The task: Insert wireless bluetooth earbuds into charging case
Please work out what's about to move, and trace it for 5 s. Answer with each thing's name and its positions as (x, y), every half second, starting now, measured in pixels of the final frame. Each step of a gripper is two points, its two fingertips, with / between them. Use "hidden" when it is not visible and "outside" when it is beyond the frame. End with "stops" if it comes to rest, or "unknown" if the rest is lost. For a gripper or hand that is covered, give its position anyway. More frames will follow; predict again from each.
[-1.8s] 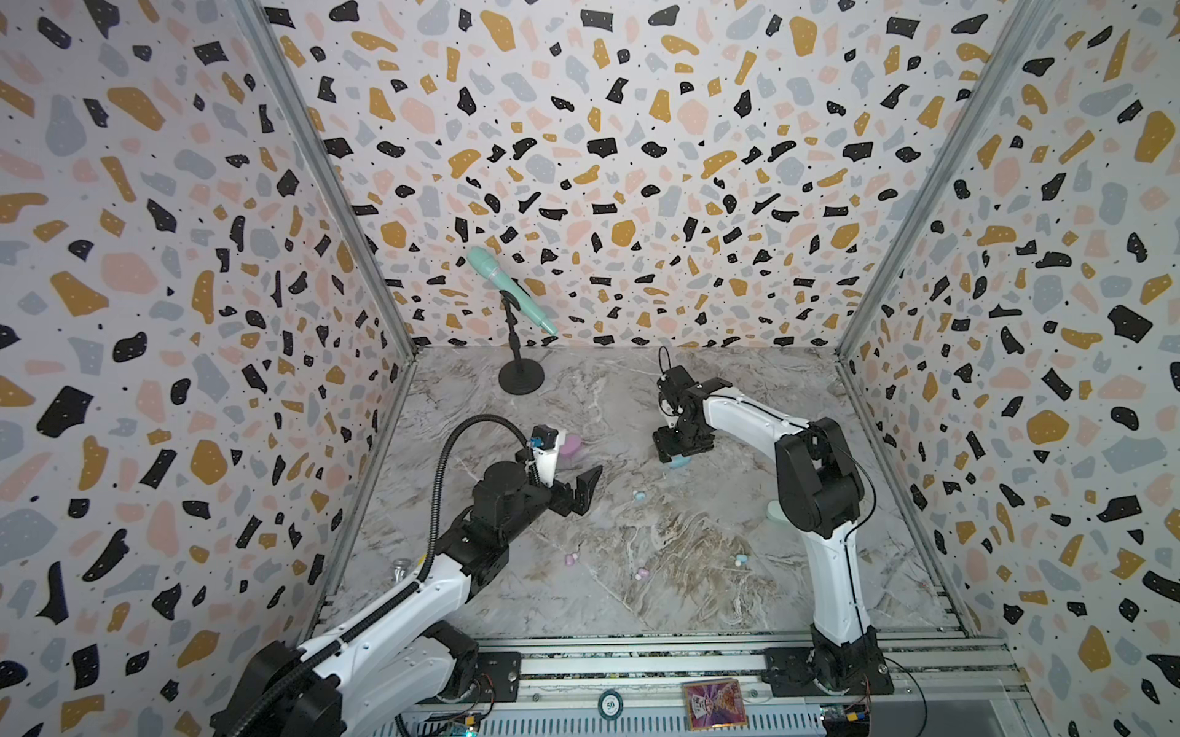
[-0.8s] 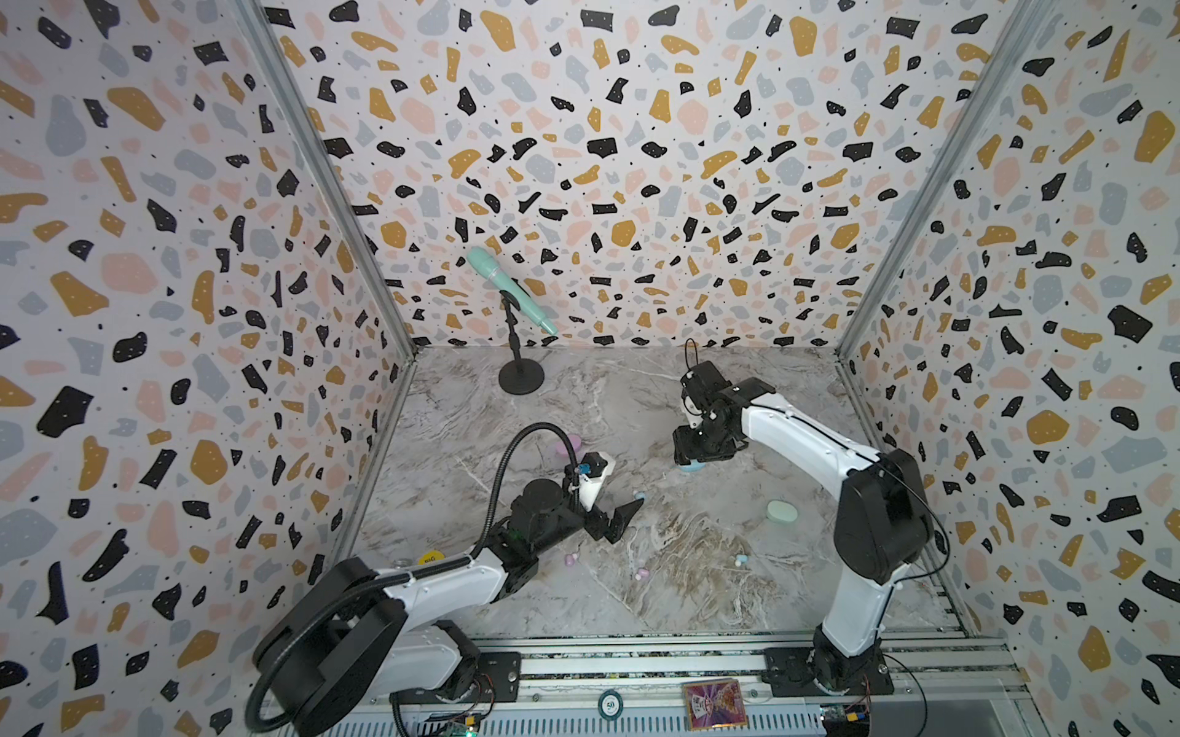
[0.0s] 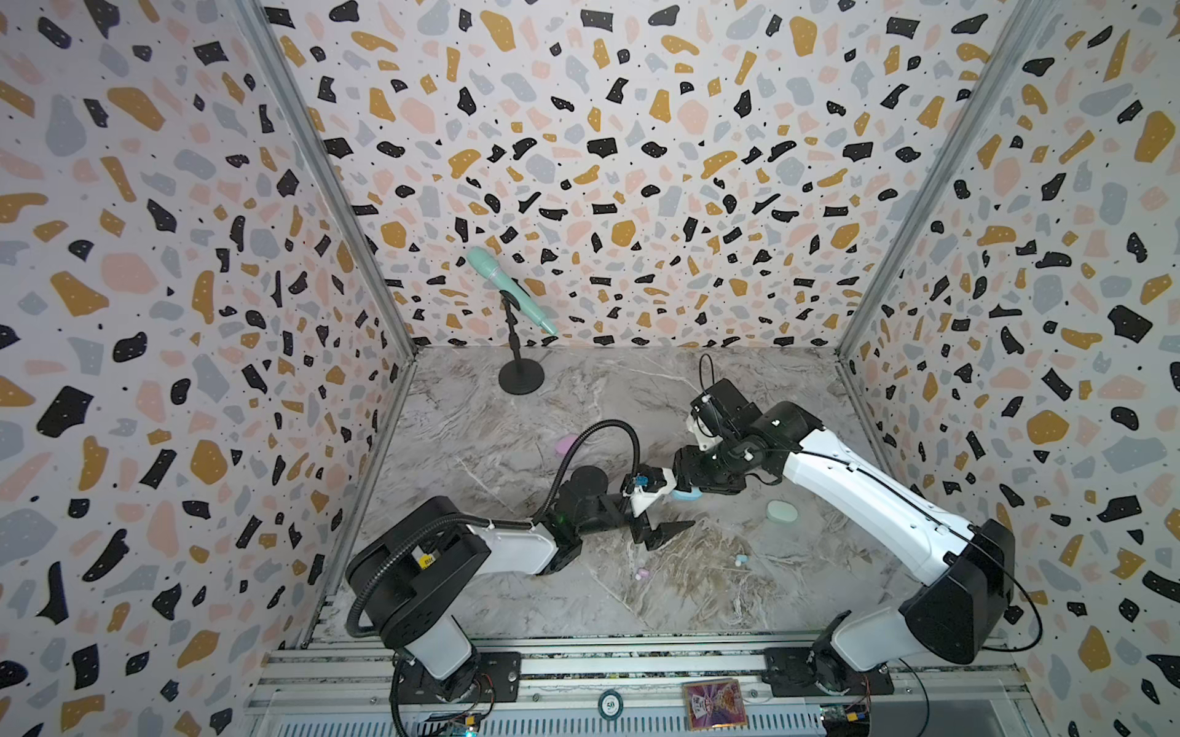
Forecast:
light blue charging case: (684, 492) (683, 496) (681, 498) (680, 499) (680, 499) (679, 499) (675, 515) stops
right gripper: (677, 488)/(699, 488) (674, 491)/(697, 492) (672, 493)/(697, 495) (671, 494)/(697, 496) (671, 494)/(697, 496) (682, 478)/(705, 487) (681, 508)/(704, 522) (677, 534)/(704, 554) (678, 537)/(706, 560) (682, 525)/(709, 549) (686, 511)/(712, 537)

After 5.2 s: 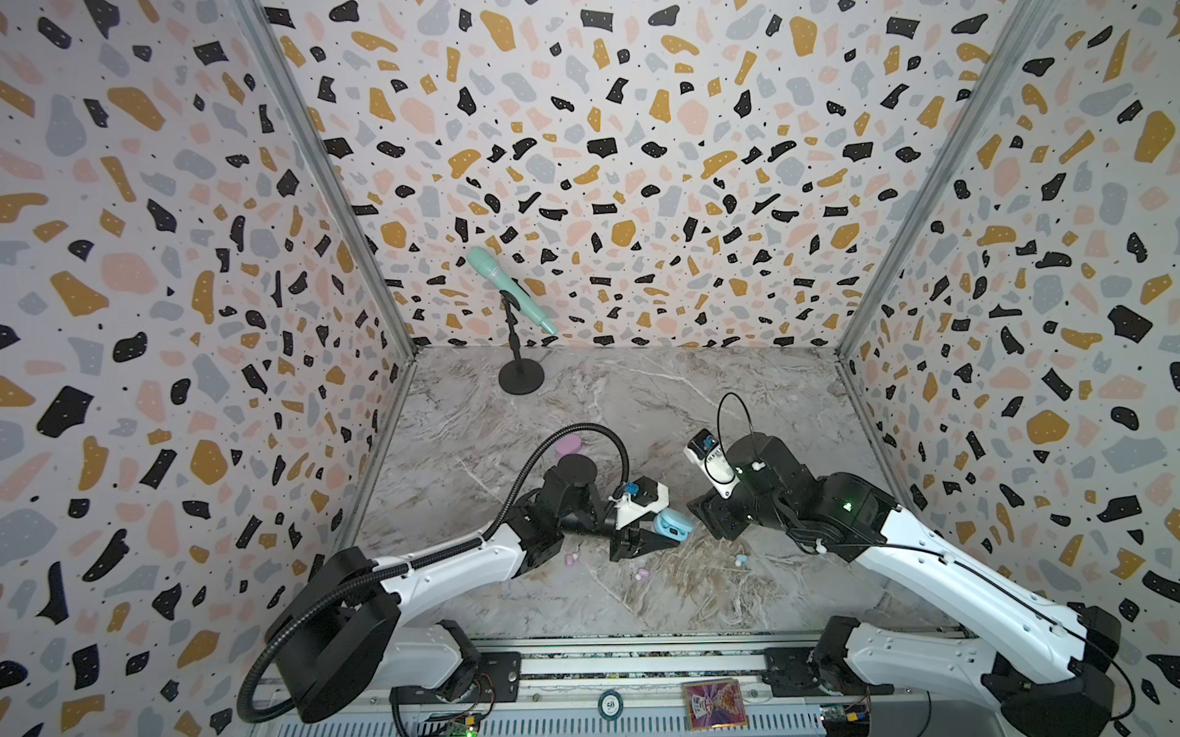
light blue charging case: (673, 525) (672, 519) (673, 513) (671, 508) (670, 507) (663, 497) (656, 488) stops
left gripper: (680, 542)/(673, 523) (681, 538)/(672, 520) (684, 535)/(673, 517) (683, 531)/(671, 513) (681, 531)/(670, 512) (675, 521)/(664, 503) (669, 510)/(658, 493) stops
right gripper: (688, 507)/(714, 534) (684, 513)/(712, 540) (684, 505)/(712, 531) (678, 496)/(707, 520) (675, 494)/(706, 519) (683, 499)/(714, 527) (695, 508)/(726, 538) (710, 523)/(742, 553) (726, 538)/(758, 569) stops

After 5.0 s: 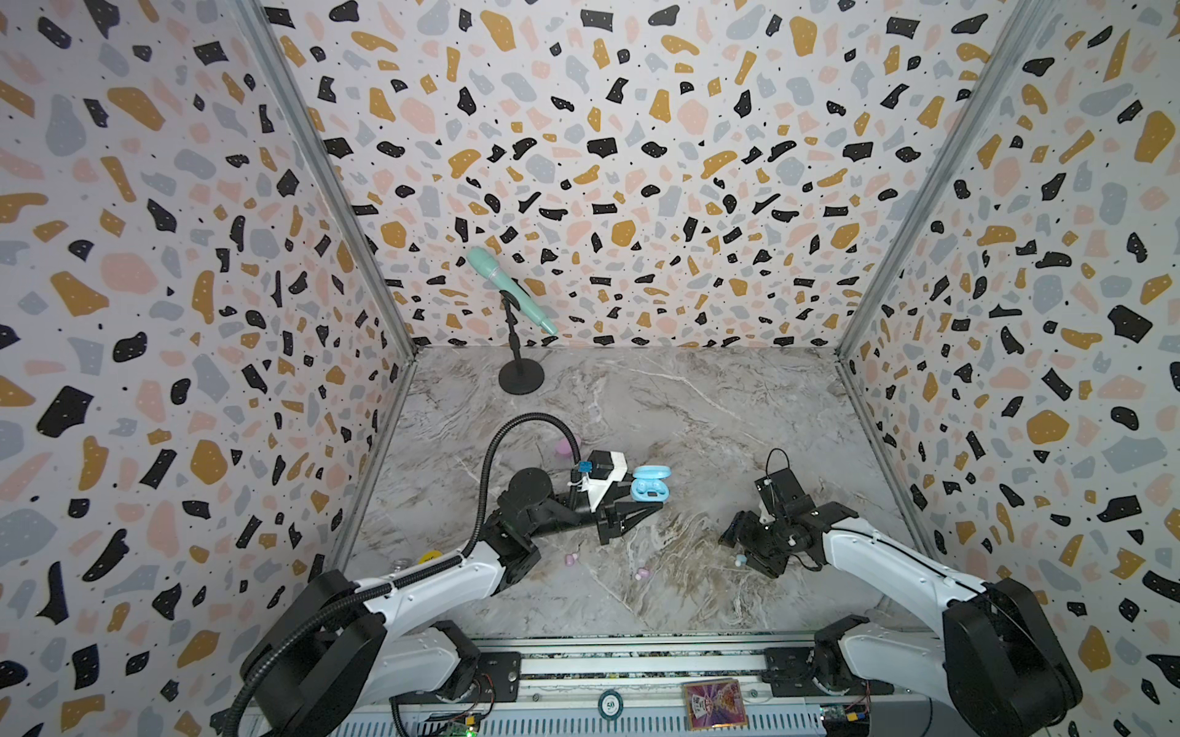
light blue earbud: (741, 560) (741, 556) (741, 556) (741, 556) hidden hidden hidden (701, 476) (688, 478) (675, 480) (667, 480)
right gripper: (721, 540)/(752, 567) (721, 538)/(750, 562) (726, 545)/(750, 558) (729, 550)/(747, 557) (732, 553)/(743, 558) (729, 546)/(738, 551) (713, 504)/(717, 510) (699, 474)/(701, 480) (686, 476)/(688, 482) (673, 478)/(675, 483) (665, 478)/(667, 484)

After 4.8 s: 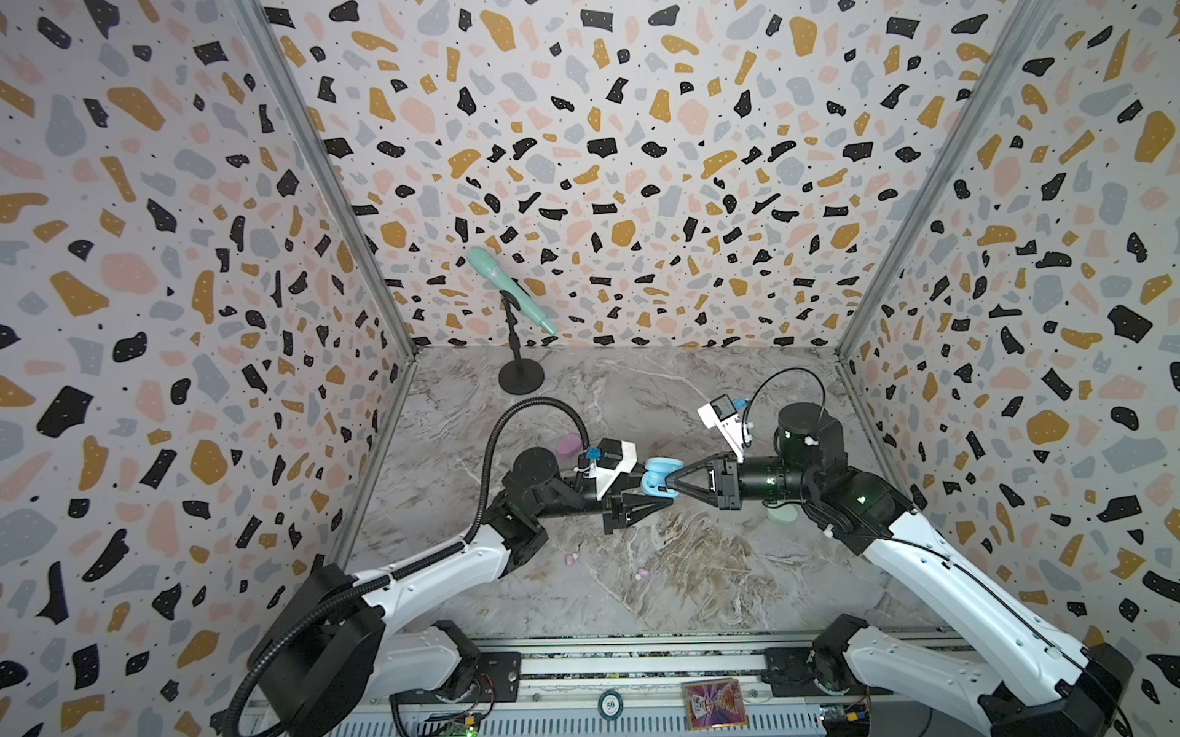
light blue charging case: (660, 477) (659, 476) (657, 474) (656, 473) (656, 472) (656, 470) (656, 471) (648, 471) (627, 459) (614, 450) (609, 448)
light blue earbud: (667, 481) (665, 479) (663, 478) (662, 477) (662, 475) (657, 477) (655, 478) (647, 478) (627, 467) (614, 459) (609, 457)
left gripper: (673, 501)/(662, 485) (672, 500)/(660, 484) (672, 500)/(659, 483) (671, 499)/(658, 482) (671, 497)/(658, 481) (671, 496)/(658, 480) (671, 497)/(658, 480) (661, 494)/(649, 479) (641, 481)/(630, 466) (630, 471)/(618, 457) (626, 468)/(613, 455)
right gripper: (666, 479)/(667, 485) (664, 477)/(665, 482) (661, 475)/(663, 480) (660, 473)/(662, 479) (660, 472)/(662, 477) (655, 473)/(657, 479) (652, 474)/(655, 480) (655, 477)/(659, 485) (660, 501)/(665, 510) (652, 505)/(660, 514) (636, 492)/(648, 502)

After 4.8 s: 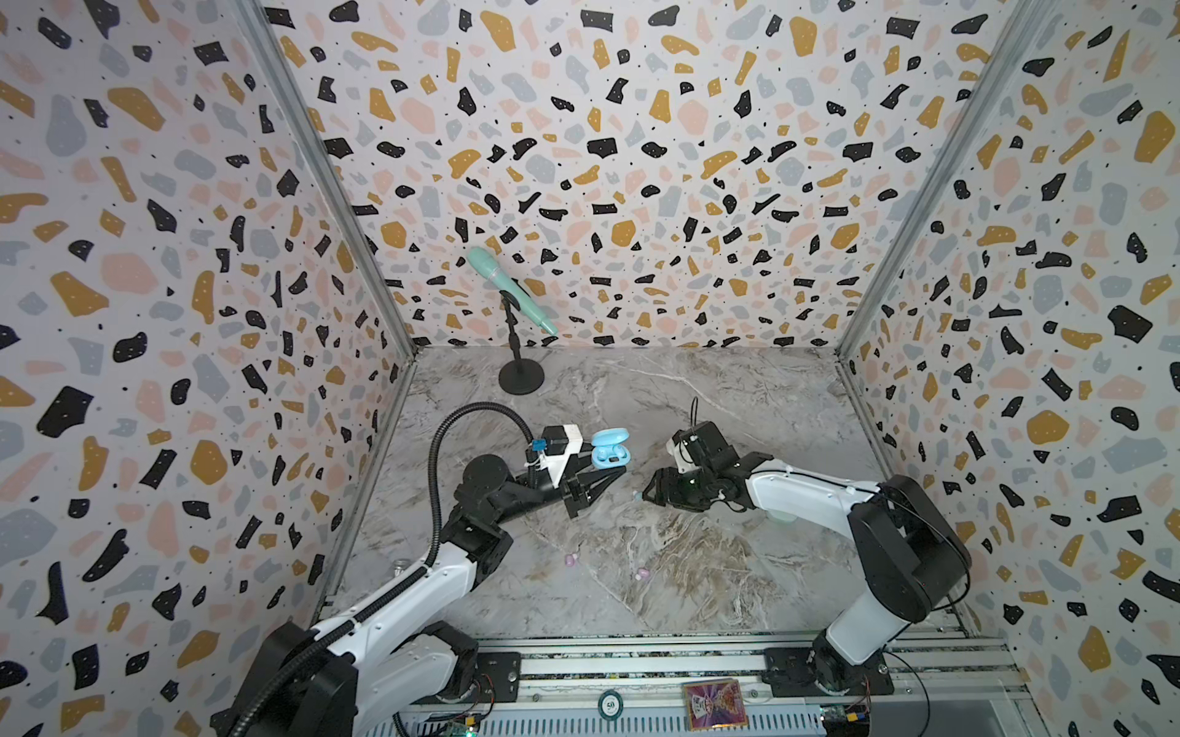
light blue earbud: (638, 494) hidden hidden hidden (621, 508) (623, 520) hidden hidden hidden hidden hidden
right gripper: (642, 494)/(653, 503) (629, 490)/(641, 500) (616, 487)/(629, 497) (608, 486)/(622, 496) (597, 500)/(618, 506) (598, 518)/(619, 521) (611, 532)/(626, 531) (621, 538)/(634, 535) (631, 542)/(643, 536) (635, 534)/(648, 529) (630, 528)/(644, 524)

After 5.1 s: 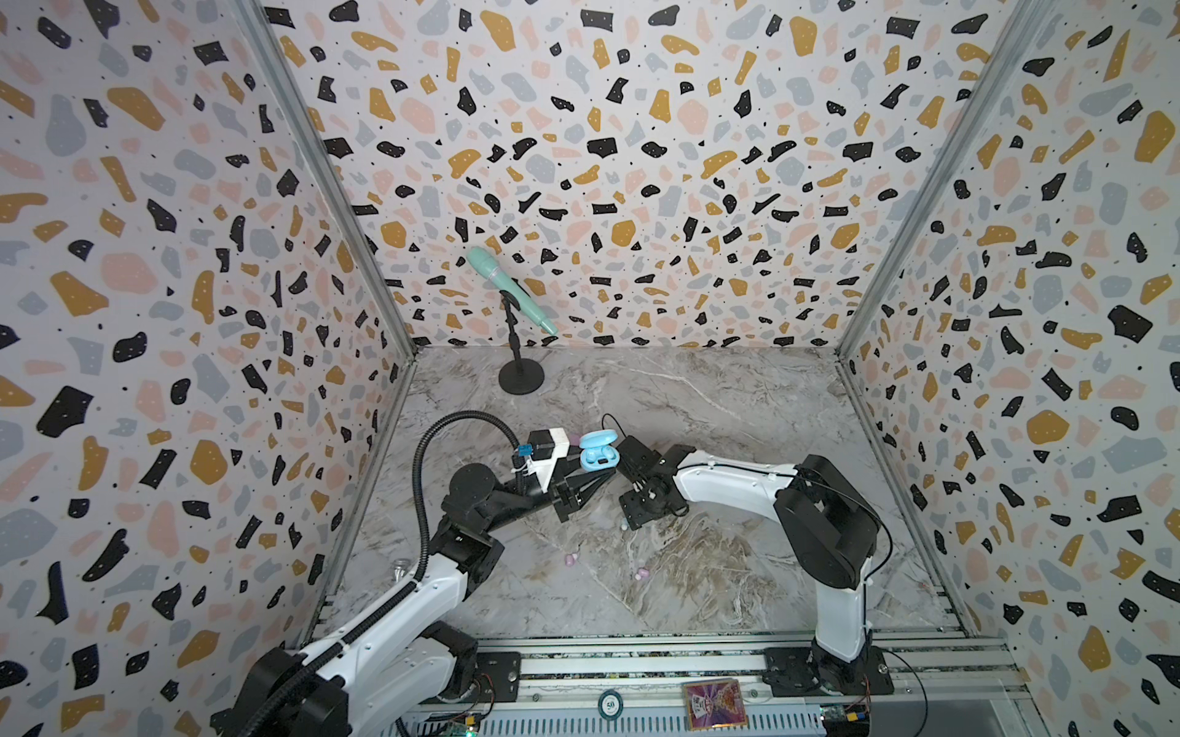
light blue earbud: hidden hidden hidden hidden hidden hidden hidden hidden (649, 437) (616, 433) (607, 441)
right gripper: (629, 527)/(643, 523) (619, 527)/(635, 526) (610, 527)/(627, 529) (605, 518)/(621, 521) (607, 520)/(621, 523) (609, 522)/(619, 524) (627, 520)/(634, 522) (650, 491)/(656, 495) (647, 433)/(649, 439) (614, 429)/(616, 435) (604, 437)/(606, 442)

